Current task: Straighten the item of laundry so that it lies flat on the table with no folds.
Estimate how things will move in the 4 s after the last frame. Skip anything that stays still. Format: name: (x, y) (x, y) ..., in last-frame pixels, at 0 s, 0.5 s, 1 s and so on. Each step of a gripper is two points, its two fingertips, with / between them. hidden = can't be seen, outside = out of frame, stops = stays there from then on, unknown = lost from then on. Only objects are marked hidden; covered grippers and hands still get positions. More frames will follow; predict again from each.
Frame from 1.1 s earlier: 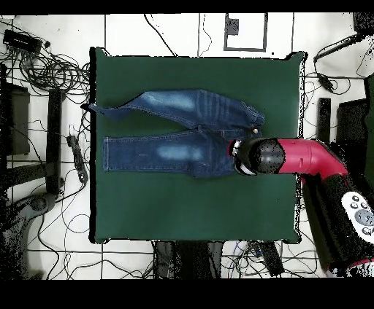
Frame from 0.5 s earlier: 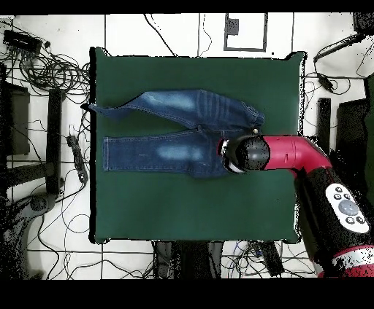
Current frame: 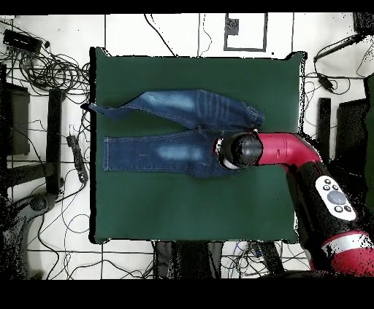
gripper: (225, 150)/(225, 150) (221, 150)/(221, 150) (226, 152)/(226, 152) (250, 161)/(250, 161) (250, 162)/(250, 162) (244, 161)/(244, 161) (238, 160)/(238, 160) (232, 161)/(232, 161) (233, 161)/(233, 161)

